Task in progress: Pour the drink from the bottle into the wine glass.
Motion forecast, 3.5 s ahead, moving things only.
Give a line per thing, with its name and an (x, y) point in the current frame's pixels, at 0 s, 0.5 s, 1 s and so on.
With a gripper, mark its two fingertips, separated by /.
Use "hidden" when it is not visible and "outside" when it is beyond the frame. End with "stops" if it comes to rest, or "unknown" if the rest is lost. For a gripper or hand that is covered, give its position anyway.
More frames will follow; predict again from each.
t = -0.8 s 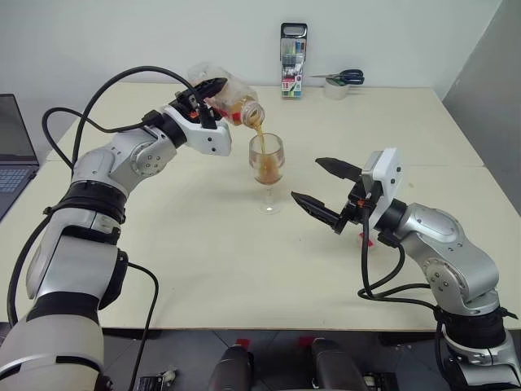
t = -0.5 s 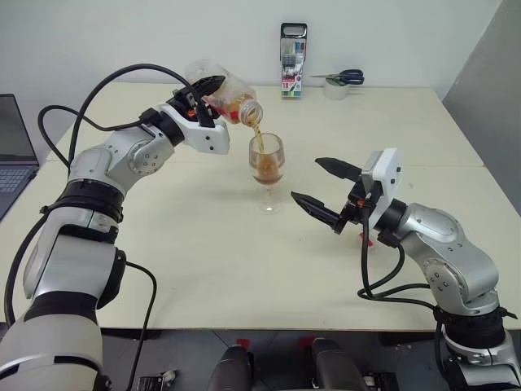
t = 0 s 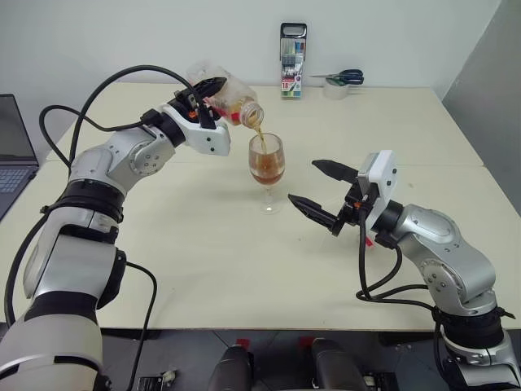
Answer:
clear plastic bottle with red label: (224, 94) (224, 94) (224, 97) (217, 100) (179, 164) (173, 168) (170, 170) (170, 170)
left gripper: (227, 78)/(220, 114) (227, 78)/(220, 114) (226, 80)/(220, 116) (198, 85)/(220, 112) (160, 165)/(190, 167) (157, 170)/(190, 170) (157, 175)/(191, 175) (142, 195)/(184, 194)
right gripper: (312, 162)/(287, 195) (312, 162)/(287, 195) (310, 160)/(287, 193) (309, 157)/(284, 190) (288, 167)/(269, 204) (281, 168)/(261, 204) (283, 174)/(262, 209) (311, 189)/(287, 214)

